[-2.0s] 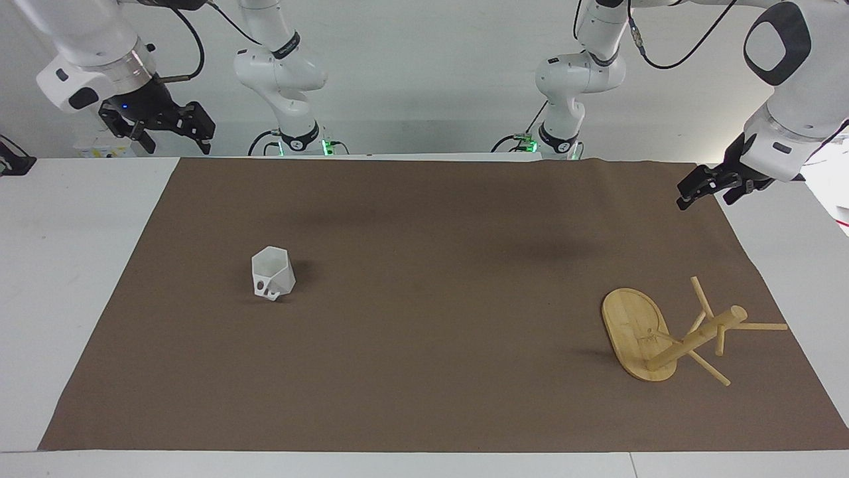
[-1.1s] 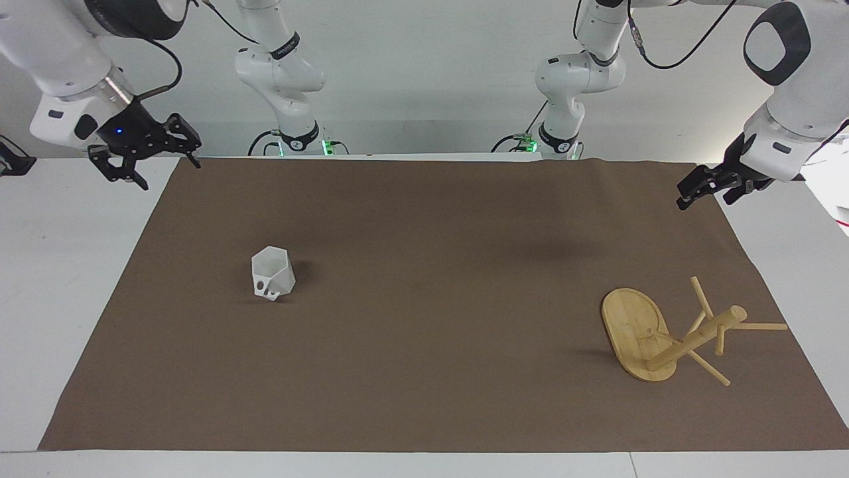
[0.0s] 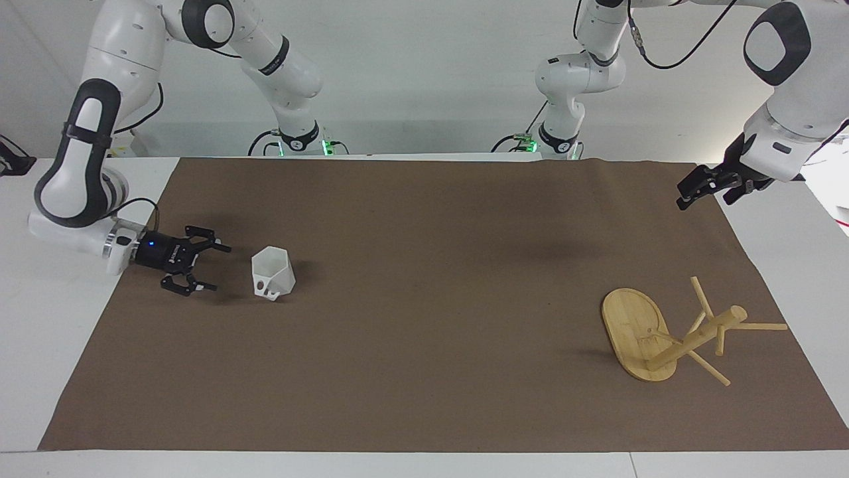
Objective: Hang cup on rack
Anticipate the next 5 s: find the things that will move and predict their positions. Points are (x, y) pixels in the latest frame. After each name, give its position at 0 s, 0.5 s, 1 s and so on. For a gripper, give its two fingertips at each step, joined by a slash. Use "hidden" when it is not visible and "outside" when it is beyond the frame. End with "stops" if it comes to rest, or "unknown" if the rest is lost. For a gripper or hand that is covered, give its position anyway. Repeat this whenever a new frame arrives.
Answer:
white hexagonal cup: (272, 272) (272, 272) (272, 272) (273, 272) (279, 272) (290, 271) (395, 245) (472, 218) (491, 213) stops
robot's left gripper: (684, 205)/(728, 199) (684, 205)/(728, 199) (684, 205)/(728, 199) (684, 205)/(728, 199) (684, 205)/(728, 199) (684, 205)/(728, 199) (684, 205)/(728, 199) (684, 205)/(728, 200) (638, 213)/(683, 212) (532, 208)/(574, 209) (511, 200)/(549, 203)
robot's right gripper: (219, 289)/(232, 254) (254, 288)/(267, 254) (267, 292)/(281, 258) (272, 294)/(286, 261) (287, 293)/(298, 260) (301, 290)/(309, 262) (401, 269)/(408, 236) (475, 241)/(481, 210) (498, 232)/(504, 205) stops

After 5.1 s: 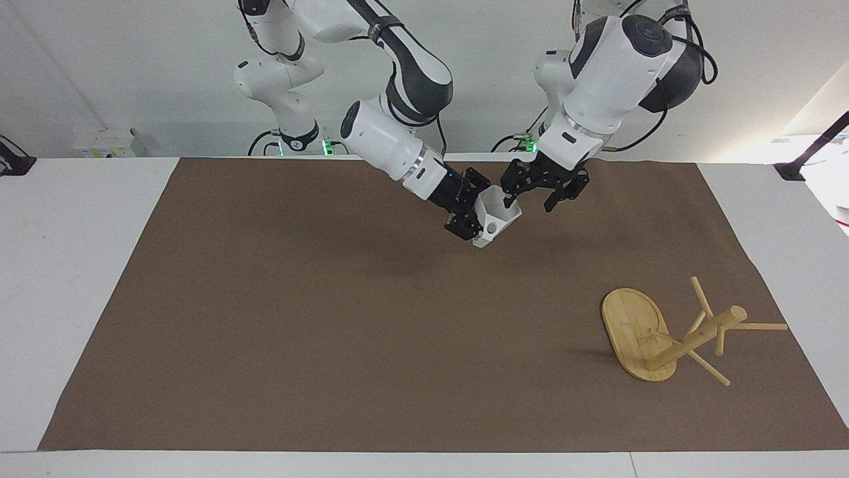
white hexagonal cup: (495, 214) (497, 213) (503, 223) (548, 261) (603, 301) (623, 316) (624, 320) (625, 323) (628, 326) (638, 337) (653, 356)
robot's left gripper: (508, 206)/(546, 209) (503, 214)/(515, 214) (511, 216)/(513, 216) (569, 257)/(570, 256) (621, 295)/(622, 294) (636, 306)/(636, 305) (631, 307)/(632, 306) (630, 309)/(630, 308) (635, 313)/(635, 312) (638, 312)/(638, 312) (642, 316)/(643, 306)
robot's right gripper: (494, 238)/(501, 210) (497, 236)/(503, 208) (490, 241)/(499, 207) (401, 259)/(413, 219) (243, 264)/(266, 226) (164, 203)/(211, 179) (151, 168)/(202, 159) (155, 159)/(205, 154) (161, 158)/(211, 153) stops

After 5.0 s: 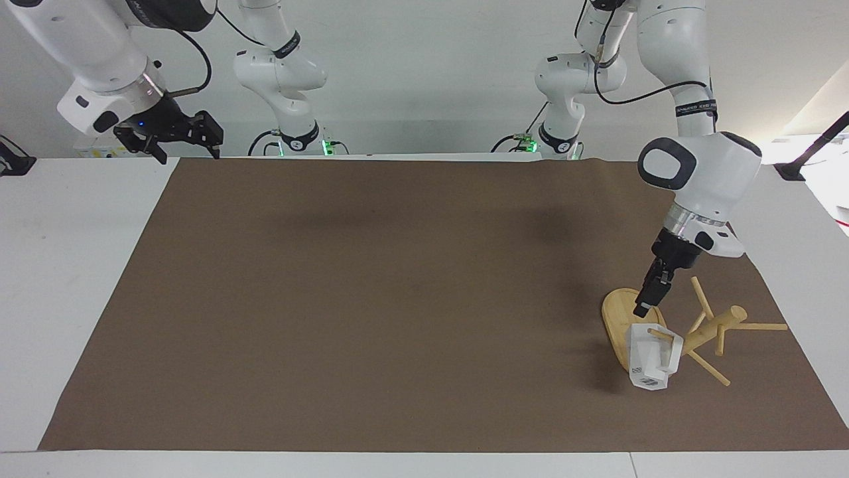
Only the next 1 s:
robot's left gripper: (642, 316)/(643, 306) (626, 309)/(632, 292) (633, 255)/(657, 241)

